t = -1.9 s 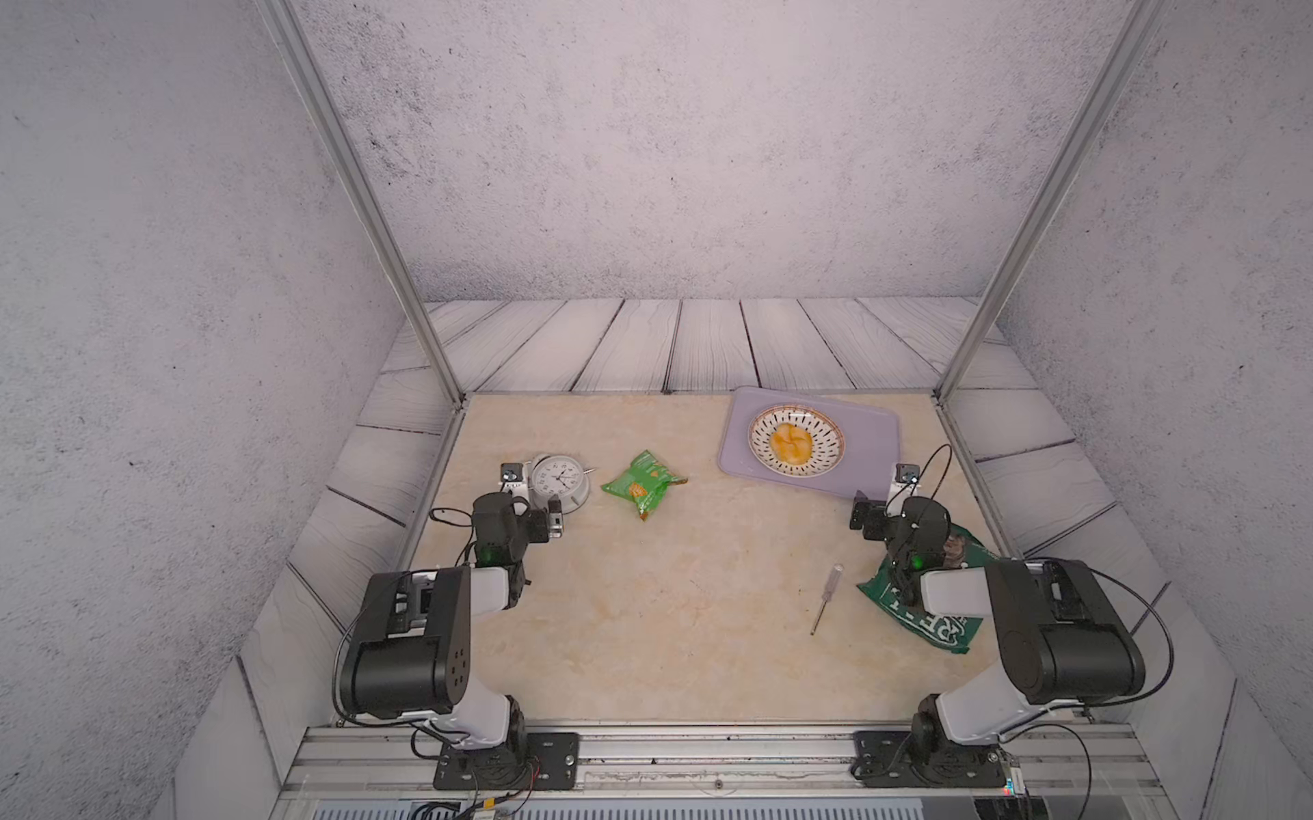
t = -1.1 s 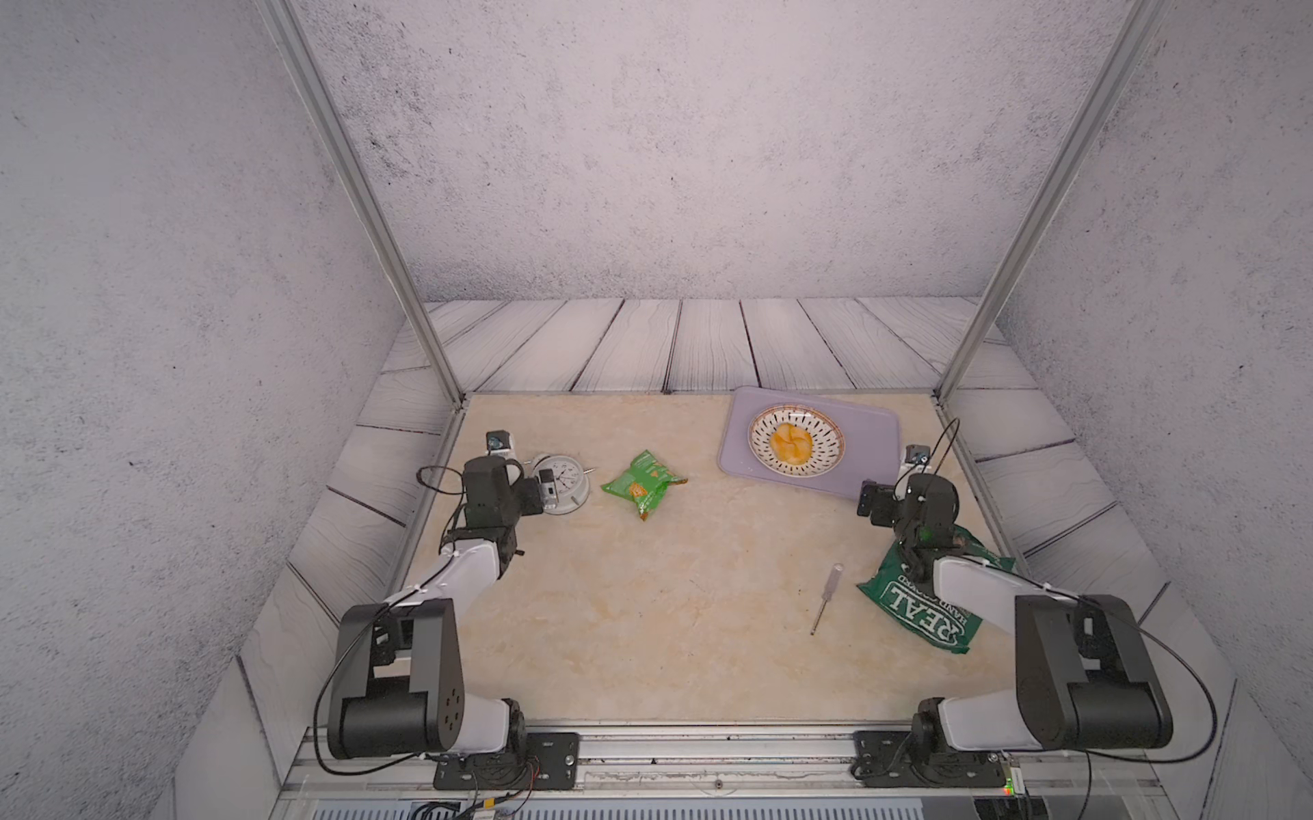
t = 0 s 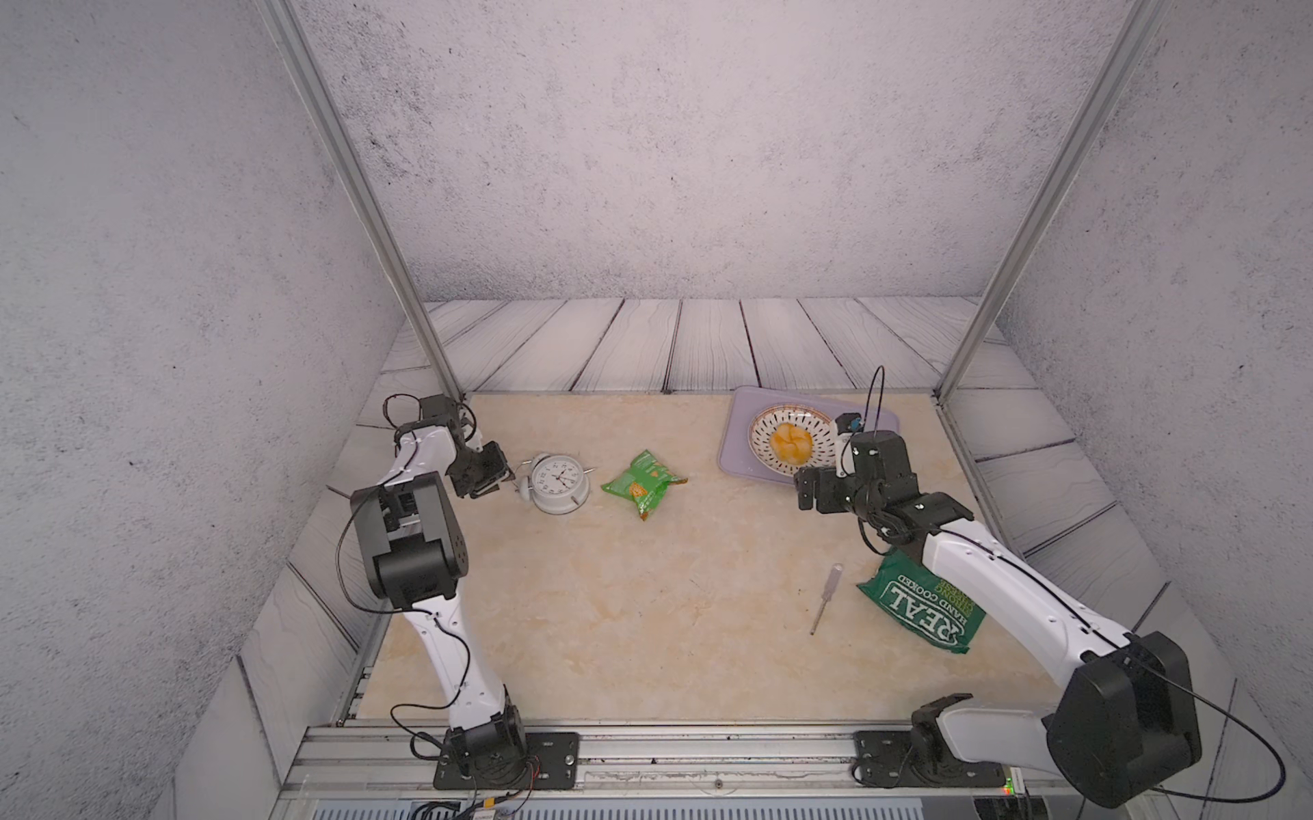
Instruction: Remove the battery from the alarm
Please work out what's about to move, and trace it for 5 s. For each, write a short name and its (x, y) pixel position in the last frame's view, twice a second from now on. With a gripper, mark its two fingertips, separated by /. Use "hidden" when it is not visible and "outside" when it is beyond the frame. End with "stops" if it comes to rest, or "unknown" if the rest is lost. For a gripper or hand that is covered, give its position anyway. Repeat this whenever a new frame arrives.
white twin-bell alarm clock: (556, 482) (554, 480) (546, 506) (591, 541) (626, 566) (639, 563) (660, 561) (694, 559) (714, 584) (715, 568) (716, 562)
small black battery cover: hidden hidden hidden hidden hidden hidden hidden (714, 582) (724, 609) (733, 580) (736, 568)
robot's left gripper: (498, 487)/(513, 477) (520, 477)/(524, 474) (520, 490)/(522, 489) (578, 545)/(580, 543) (604, 546)/(605, 544) (619, 536)/(619, 534) (624, 539)/(625, 537) (610, 516)/(631, 496) (612, 539)/(646, 526) (642, 560)/(677, 551) (684, 527)/(713, 525)
robot's right gripper: (797, 478)/(848, 475) (789, 484)/(840, 480) (753, 499)/(798, 481) (668, 573)/(696, 526) (632, 599)/(656, 546) (629, 590)/(654, 544) (638, 585)/(660, 549) (677, 564)/(695, 538) (715, 575)/(730, 562) (709, 530)/(734, 519) (757, 546)/(777, 551)

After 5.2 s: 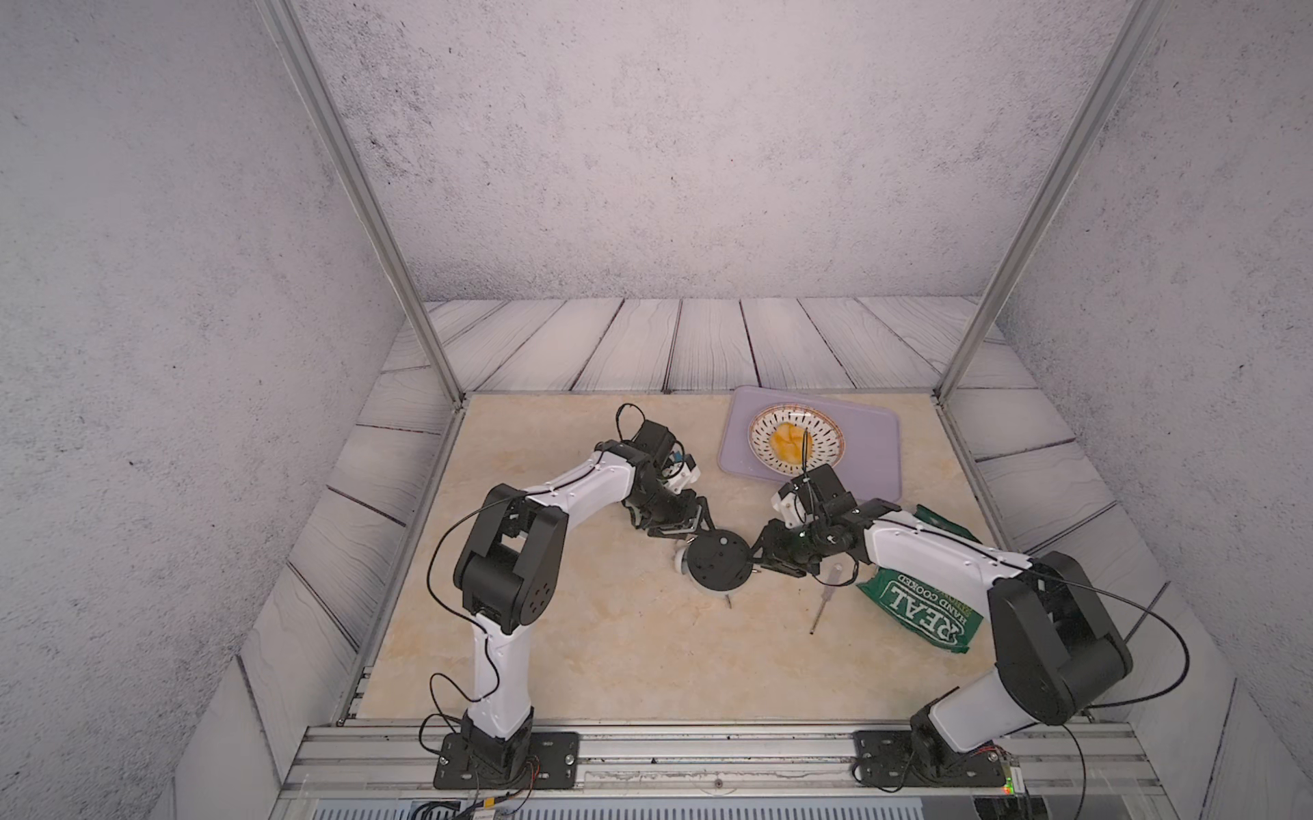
robot's left gripper: (687, 537)/(714, 535) (670, 568)/(694, 563) (652, 560)/(683, 552) (660, 565)/(686, 556) stops
robot's right gripper: (747, 559)/(761, 565) (713, 527)/(721, 530) (738, 543)/(750, 542) stops

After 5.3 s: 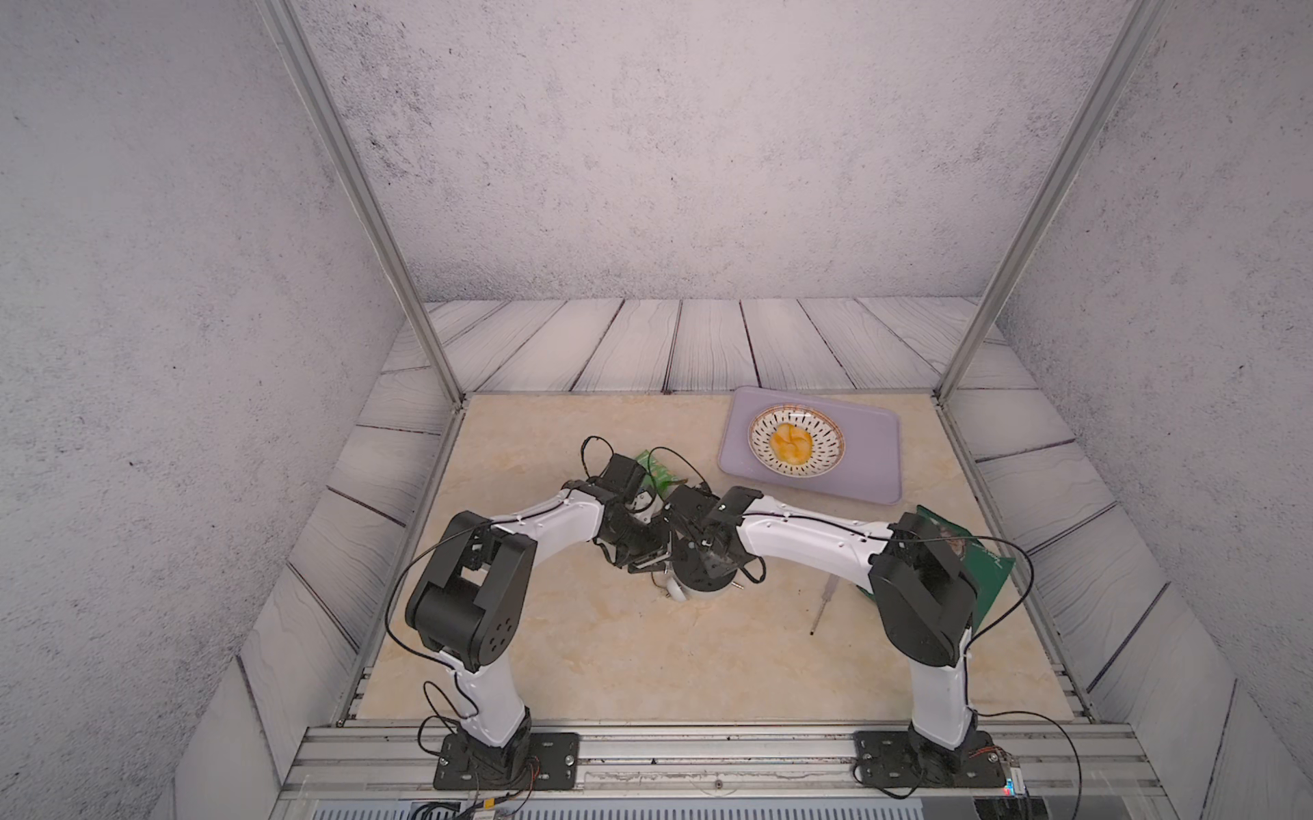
small black battery cover: hidden (724, 558) (725, 558) (729, 562) (732, 564) (732, 564) (732, 564) (742, 559) (758, 559) (772, 565) hidden
robot's left gripper: (666, 567)/(687, 559) (666, 568)/(687, 559) (665, 567)/(686, 559) (660, 569)/(683, 562) (648, 559)/(680, 552) (646, 563)/(683, 561) (649, 566)/(686, 564) (649, 565)/(685, 564) (647, 565)/(685, 564) (653, 551)/(690, 550) (682, 539)/(710, 538)
robot's right gripper: (733, 556)/(742, 551) (732, 561)/(741, 557) (731, 556)/(742, 554) (739, 564)/(750, 562) (734, 545)/(747, 542) (731, 563)/(740, 563) (727, 567)/(735, 567) (730, 560)/(732, 560) (788, 557)/(792, 557) (770, 551)/(788, 551) (733, 575)/(745, 582)

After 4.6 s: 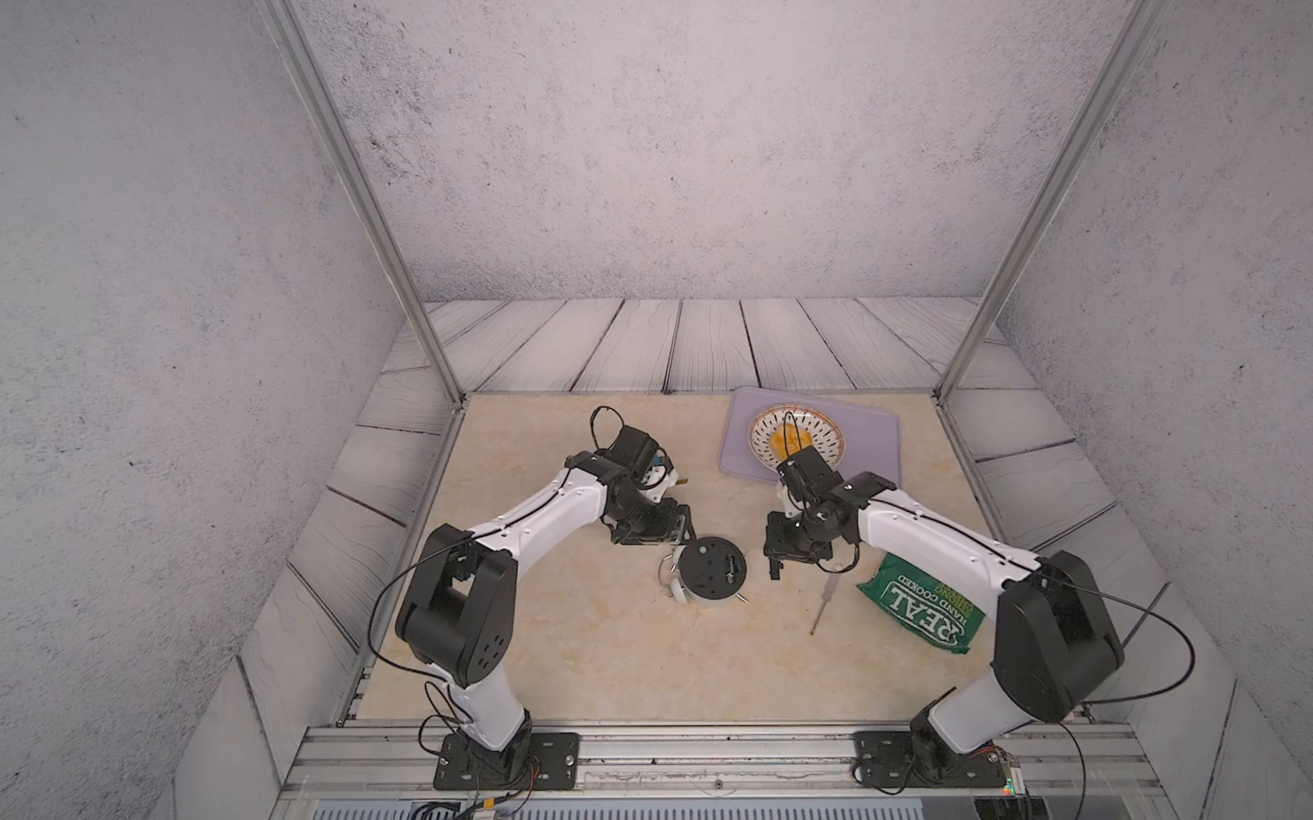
white twin-bell alarm clock: (708, 568) (697, 570) (677, 564) stops
clear-handled screwdriver: (825, 599) (825, 599) (825, 599) (825, 599) (824, 595) (821, 587) (816, 561) (804, 515) (794, 493) (787, 482) (731, 455)
robot's left gripper: (659, 542)/(694, 541) (682, 542)/(710, 540) (650, 557)/(679, 551) (653, 578)/(682, 570) (646, 578)/(686, 569) (633, 566)/(677, 567) (670, 538)/(710, 547) (740, 500)/(770, 525) (763, 495)/(788, 522) (768, 499)/(770, 501) (719, 482)/(720, 484)
robot's right gripper: (764, 552)/(780, 554) (727, 569)/(738, 576) (688, 532)/(697, 535) (714, 526)/(735, 524) (821, 571)/(846, 575) (822, 575)/(837, 579) (817, 533)/(826, 537) (809, 461)/(817, 467) (797, 462)/(805, 468) (799, 460)/(806, 467) (776, 438)/(793, 446)

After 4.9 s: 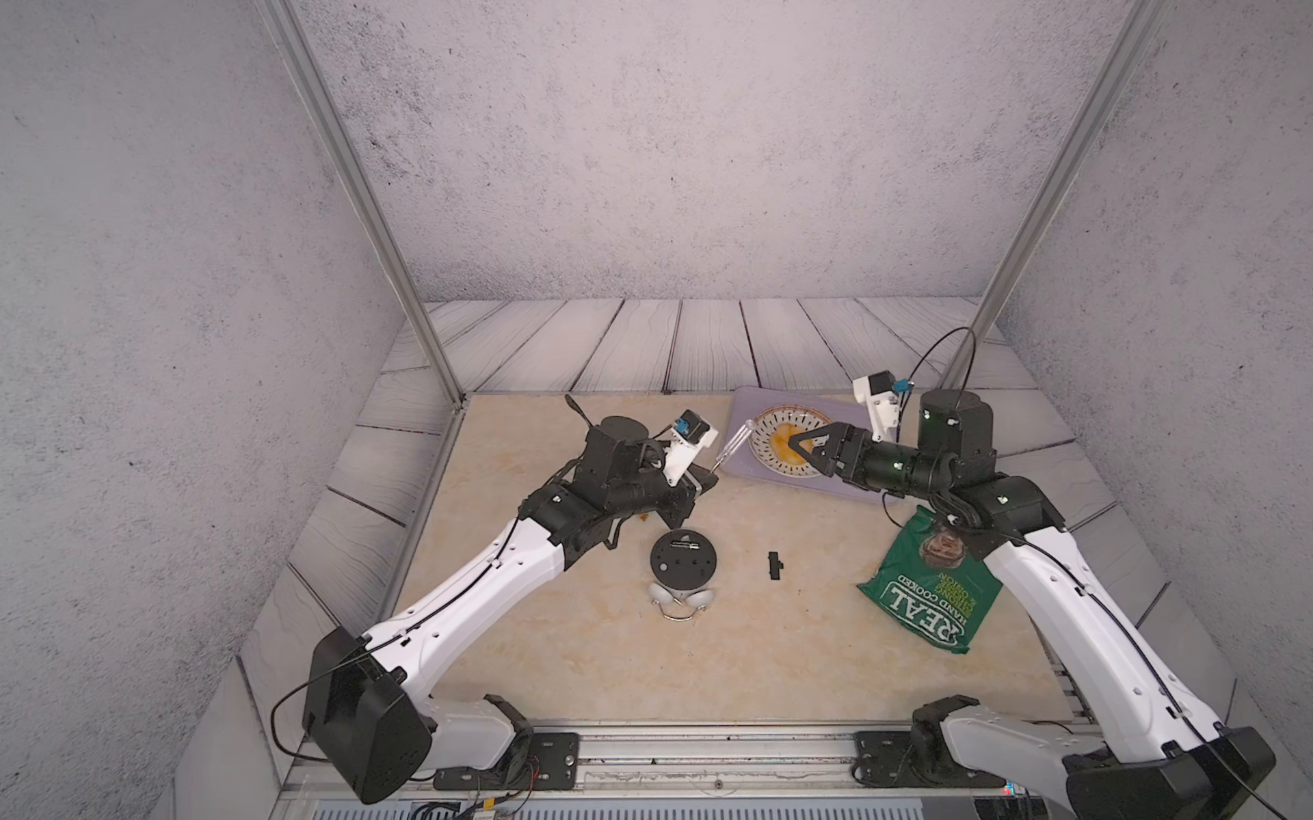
clear-handled screwdriver: (728, 449) (743, 478) (747, 486) (761, 531) (724, 533) (708, 539) (704, 539) (704, 539) (710, 540) stops
robot's left gripper: (714, 478)/(716, 480) (738, 497)/(739, 499) (721, 489)/(736, 507) (650, 534)/(677, 537) (654, 565)/(678, 560) (661, 578)/(684, 569) stops
robot's right gripper: (789, 441)/(811, 452) (746, 443)/(757, 447) (749, 453)/(754, 454) (765, 493)/(772, 494) (723, 501)/(731, 500) (709, 500)/(717, 499) (710, 503)/(718, 501) (704, 503)/(713, 501) (729, 507)/(735, 508) (731, 520)/(734, 522) (733, 490)/(738, 490)

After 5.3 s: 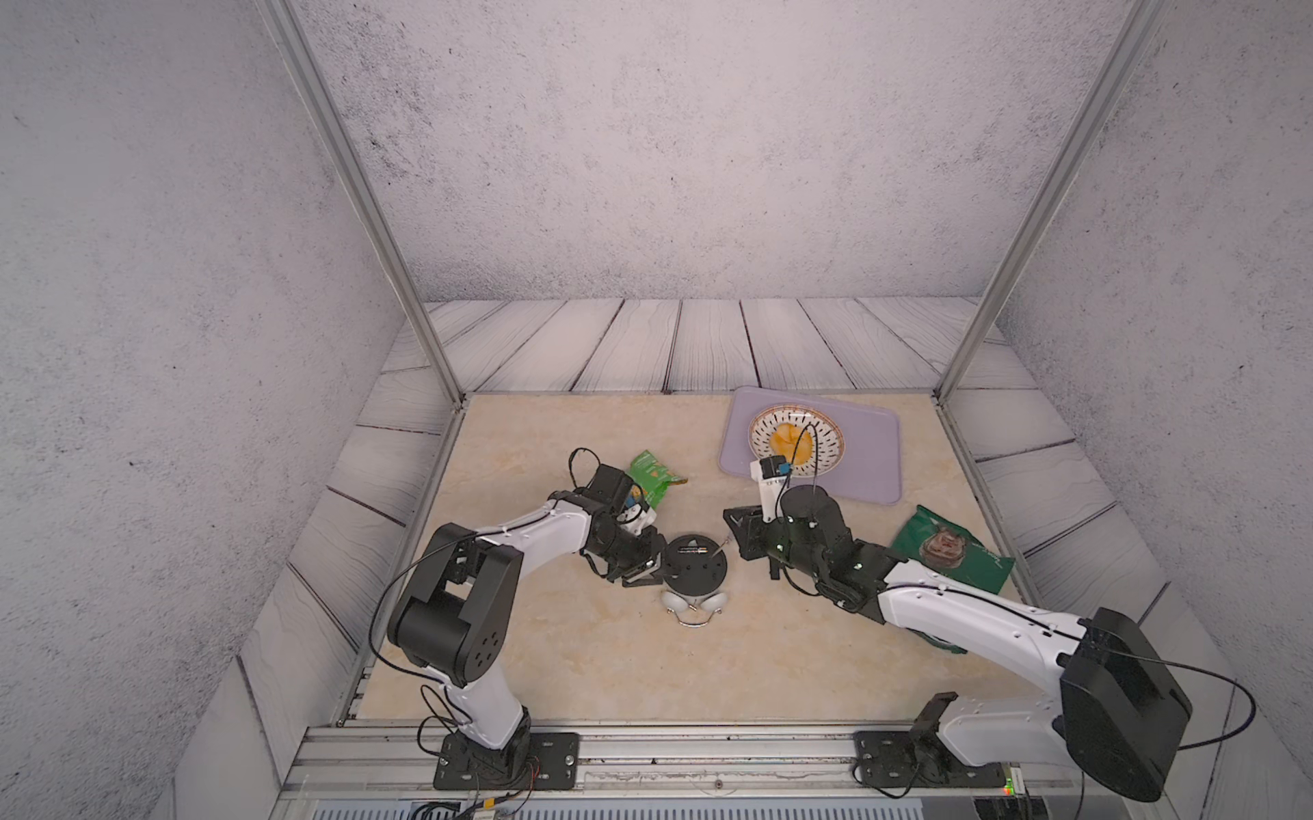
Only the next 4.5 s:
robot's right gripper: (725, 513)/(733, 512) (710, 507)/(718, 504) (701, 510)/(709, 506) (698, 514)/(705, 509) (699, 511)/(707, 507) (710, 509)/(717, 507) (732, 510)/(738, 510) (743, 519)/(747, 519) (744, 513)/(747, 514) (723, 500)/(726, 501)

